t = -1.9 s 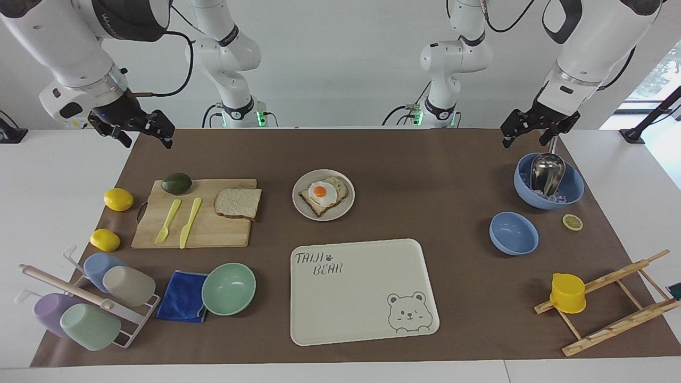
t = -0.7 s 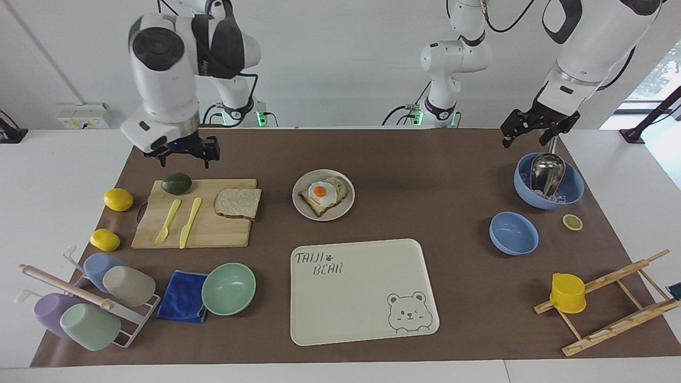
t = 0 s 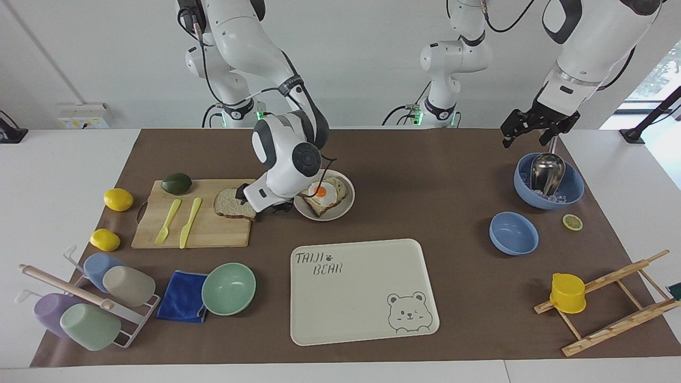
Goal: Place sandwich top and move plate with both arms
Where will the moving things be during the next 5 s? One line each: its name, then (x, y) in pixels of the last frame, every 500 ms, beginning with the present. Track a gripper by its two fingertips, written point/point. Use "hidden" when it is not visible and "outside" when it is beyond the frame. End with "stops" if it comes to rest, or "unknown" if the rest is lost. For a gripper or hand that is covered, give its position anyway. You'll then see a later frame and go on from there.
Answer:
plain bread slice: (237, 202) (237, 202) (237, 202) (237, 202) (236, 202) (269, 192) (302, 187) (318, 189) stops
robot's left gripper: (508, 145)/(542, 143) (508, 145)/(542, 142) (508, 145)/(542, 142) (508, 145)/(542, 142) (508, 145)/(542, 142) (508, 145)/(542, 142) (508, 145)/(542, 142) (513, 145)/(546, 142) (511, 148)/(543, 145) (495, 158)/(523, 157) (471, 172)/(495, 174)
robot's right gripper: (243, 202)/(272, 210) (242, 197)/(269, 205) (242, 195)/(268, 203) (241, 196)/(262, 202) (244, 198)/(255, 202) (252, 193)/(256, 194) (313, 171)/(316, 172) (317, 179)/(320, 179) (328, 183)/(331, 183) (319, 184)/(337, 186) (314, 181)/(340, 183)

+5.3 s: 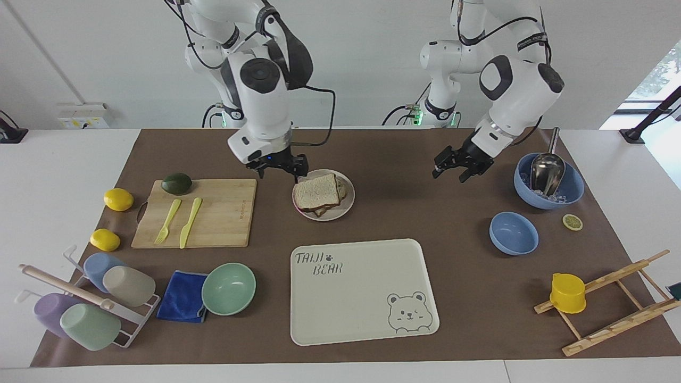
plain bread slice: (316, 193) (316, 193) (316, 193) (316, 193) (316, 193) (318, 193) (319, 194) (323, 199) (339, 217) (358, 248) (361, 276)
round white plate: (323, 195) (323, 195) (323, 195) (323, 195) (323, 195) (324, 195) (325, 197) (329, 201) (347, 217) (366, 247) (368, 275)
bread slice with fried egg: (323, 196) (323, 196) (323, 196) (323, 196) (323, 196) (324, 197) (325, 198) (329, 202) (346, 220) (364, 249) (367, 277)
robot's left gripper: (436, 176)/(461, 180) (375, 189)/(400, 193) (354, 197)/(378, 200) (350, 199)/(371, 202) (346, 196)/(361, 198) (351, 198)/(355, 198) (352, 197)/(353, 197) (354, 198)/(355, 198) (375, 209)/(376, 209) (403, 245)/(404, 245) (402, 269)/(403, 269)
robot's right gripper: (263, 176)/(296, 181) (192, 151)/(228, 154) (173, 151)/(208, 150) (157, 152)/(193, 153) (141, 150)/(178, 150) stops

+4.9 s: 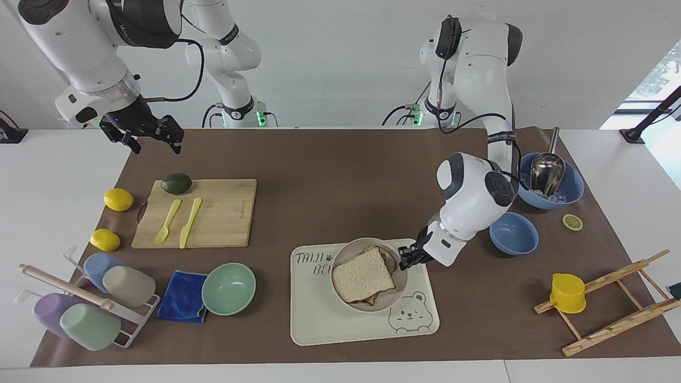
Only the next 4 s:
plain bread slice: (363, 276) (353, 279) (347, 277) stops
round white plate: (369, 274) (360, 278) (354, 277) stops
bread slice with fried egg: (368, 277) (359, 281) (353, 278) stops
robot's left gripper: (403, 267)/(404, 267) (394, 274)/(395, 274) (385, 273)/(387, 273) (378, 269)/(397, 270) (394, 252)/(422, 254) (457, 221)/(485, 221) (510, 172)/(543, 169) (508, 138)/(541, 135) (503, 147)/(536, 147)

